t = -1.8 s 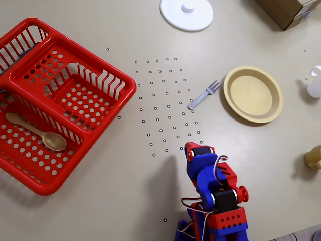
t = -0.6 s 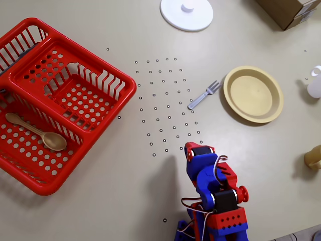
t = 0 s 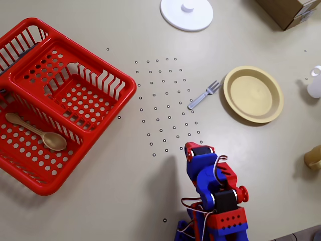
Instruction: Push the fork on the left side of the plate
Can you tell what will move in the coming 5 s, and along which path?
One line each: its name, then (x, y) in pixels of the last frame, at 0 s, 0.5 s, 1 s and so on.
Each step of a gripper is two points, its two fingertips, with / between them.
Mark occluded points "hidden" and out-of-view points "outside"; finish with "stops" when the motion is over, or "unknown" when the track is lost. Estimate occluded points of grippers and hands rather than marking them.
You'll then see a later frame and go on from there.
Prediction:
grey plastic fork: (205, 95) (205, 95) (205, 95) (205, 95) (205, 95) (205, 95) (205, 95) (205, 95) (206, 96) (211, 97) (216, 98)
red and blue gripper: (186, 149)/(188, 146) (176, 150)/(177, 148) (181, 134)/(183, 132) (182, 117)/(184, 115) (181, 103)/(183, 101) (181, 104)/(183, 103) (181, 104)/(183, 103) (187, 103)/(189, 102) (192, 104)/(194, 103) (203, 105)/(205, 104) (212, 106)/(214, 105)

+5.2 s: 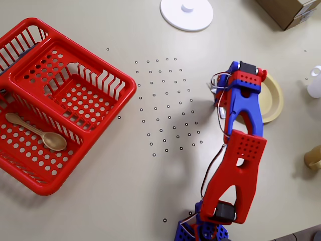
red and blue gripper: (215, 106)/(217, 105) (211, 106)/(213, 105) (208, 83)/(210, 81) (200, 71)/(202, 69) (189, 78)/(192, 74) (185, 100)/(187, 97) (181, 123)/(184, 120) (177, 139)/(179, 136) (180, 149)/(182, 146) stops

